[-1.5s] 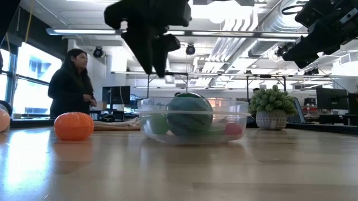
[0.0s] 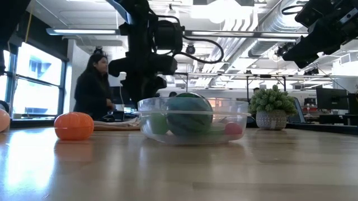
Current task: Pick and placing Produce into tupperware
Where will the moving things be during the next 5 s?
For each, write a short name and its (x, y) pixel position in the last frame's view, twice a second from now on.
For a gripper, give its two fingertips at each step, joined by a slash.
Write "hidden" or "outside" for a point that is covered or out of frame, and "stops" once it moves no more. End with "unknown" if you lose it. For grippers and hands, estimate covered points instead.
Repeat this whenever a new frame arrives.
robot's left gripper: (148, 113)/(142, 112) (153, 112)/(143, 112) (156, 118)/(143, 118) (157, 127)/(143, 128) (160, 130)/(145, 132) (160, 132)/(145, 134) (158, 132)/(147, 134) (158, 133)/(148, 134) (157, 132)/(150, 133) (159, 110)/(154, 111) (184, 64)/(176, 62)

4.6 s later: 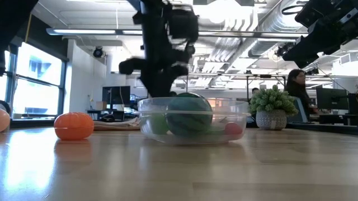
robot's left gripper: (164, 105)/(158, 105) (183, 59)/(175, 57) (166, 103)/(158, 103) (164, 108)/(157, 108) (171, 107)/(165, 107) (166, 108)/(161, 108) (169, 108)/(159, 107) (159, 92)/(152, 88) (143, 58)/(140, 57) (121, 43)/(123, 41) (93, 81)/(97, 81)

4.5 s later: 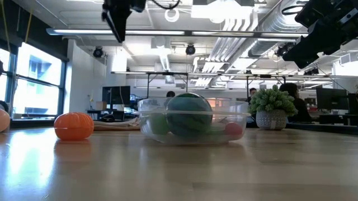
robot's left gripper: (121, 43)/(123, 41) (93, 81)/(97, 81) (79, 100)/(85, 100) (76, 111)/(82, 111) (72, 115)/(78, 115) (71, 117)/(78, 118) (69, 118)/(76, 120) (69, 121)/(76, 122) (68, 121)/(76, 122) stops

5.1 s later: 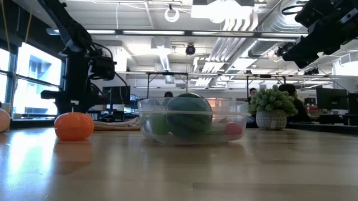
red toy strawberry: hidden hidden hidden hidden hidden hidden hidden hidden (110, 99) (137, 69) (168, 55)
robot's left gripper: (68, 126)/(77, 127) (71, 126)/(80, 127) (75, 125)/(83, 126) (75, 126)/(83, 127) (76, 126)/(83, 127) (77, 126)/(83, 127) (77, 126)/(83, 127) (82, 126)/(88, 126) (103, 109)/(108, 106) (150, 69)/(152, 62) (173, 60)/(172, 53)

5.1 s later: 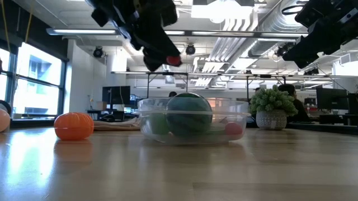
red toy strawberry: (174, 60) (192, 97) (202, 121) (202, 123) (201, 125) stops
striped toy watermelon: (189, 114) (183, 114) (174, 114) stops
robot's left gripper: (180, 64)/(178, 57) (206, 98)/(204, 94) (206, 107)/(204, 105) (205, 109)/(203, 106) (202, 106)/(199, 102) (139, 88)/(137, 84) (83, 100)/(74, 101) (66, 89)/(58, 87) (64, 72)/(56, 66) (70, 74)/(61, 66) (87, 70)/(78, 61)

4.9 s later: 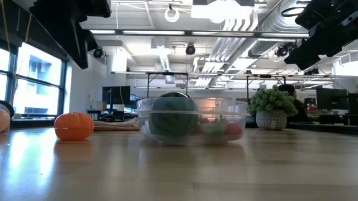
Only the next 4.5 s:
robot's left gripper: (86, 67)/(79, 58) (86, 93)/(71, 86) (86, 114)/(68, 112) (88, 123)/(68, 123) (89, 125)/(70, 124) (81, 137)/(59, 139) (87, 135)/(67, 138) stops

